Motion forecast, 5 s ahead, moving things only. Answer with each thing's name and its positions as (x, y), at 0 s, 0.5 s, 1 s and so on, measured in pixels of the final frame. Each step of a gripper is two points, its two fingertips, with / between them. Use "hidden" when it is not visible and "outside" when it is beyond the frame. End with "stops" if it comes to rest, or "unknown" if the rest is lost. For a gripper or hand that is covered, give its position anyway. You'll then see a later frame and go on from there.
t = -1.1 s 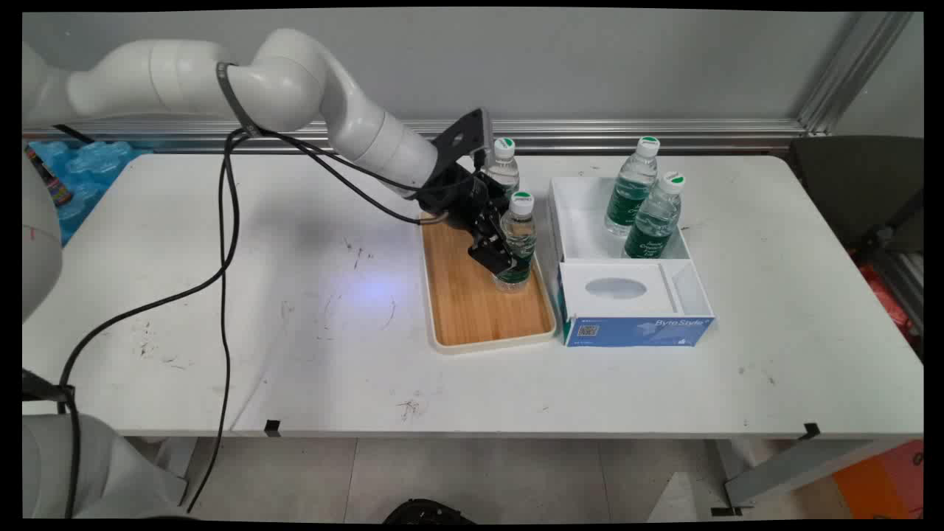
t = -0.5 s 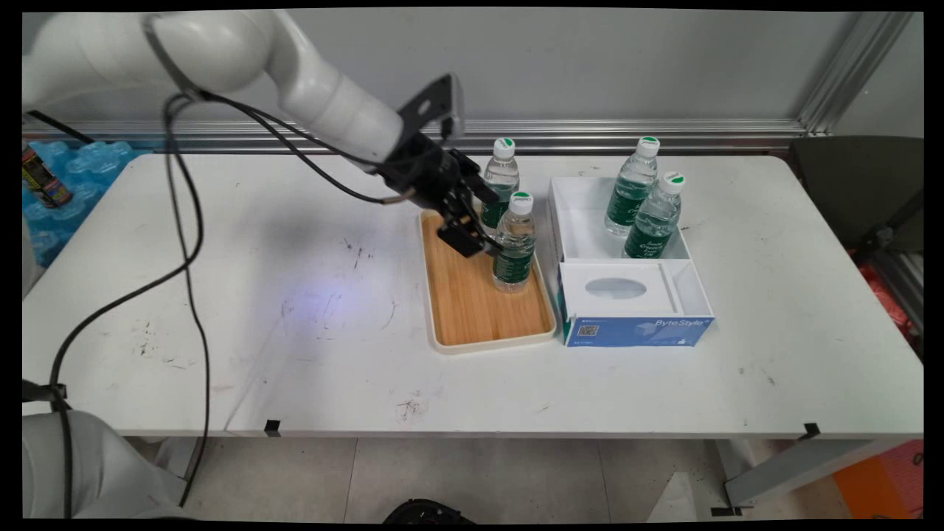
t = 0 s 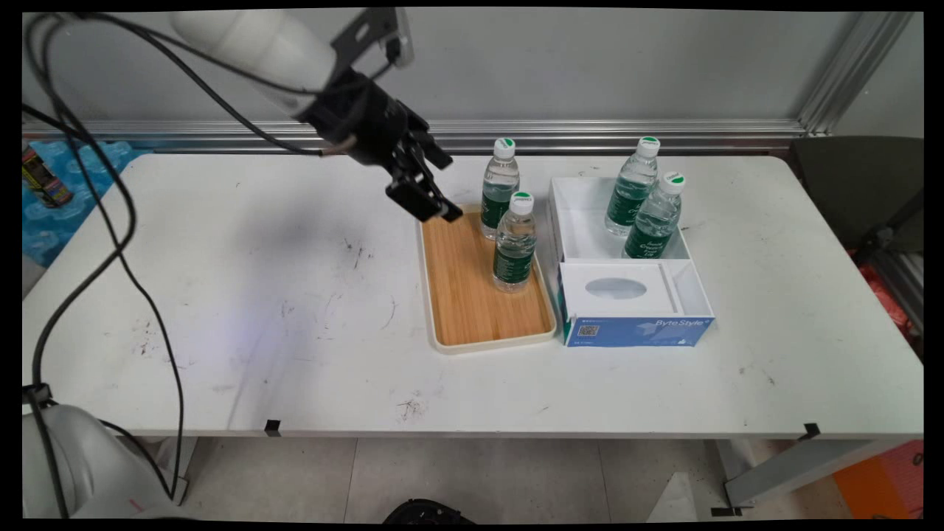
water bottle with green label: (653, 226) (653, 226) (653, 226) (653, 226) (653, 226) (654, 226) (655, 226) (653, 211) (659, 170) (643, 127) (572, 99)
black robot gripper: (456, 215)/(447, 162) (505, 200)/(491, 153) (582, 200)/(570, 161) (643, 207)/(632, 172) (674, 224)/(659, 189) (679, 234)/(664, 201) (677, 236)/(665, 211) (677, 222)/(665, 197) (684, 183)/(671, 158) (668, 137)/(656, 112) (589, 114)/(584, 87)

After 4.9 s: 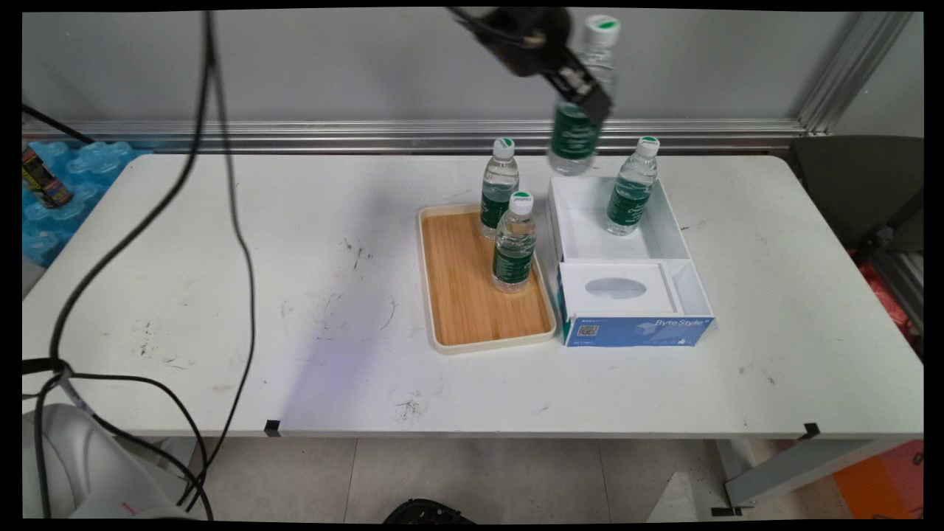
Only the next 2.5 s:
water bottle with green label: (584, 99) (495, 100) (444, 137) (440, 163) (443, 189) (447, 201)
black robot gripper: (602, 114)/(596, 87) (508, 119)/(507, 91) (456, 153)/(456, 125) (448, 179)/(450, 152) (447, 203)/(451, 177) (449, 217)/(454, 190)

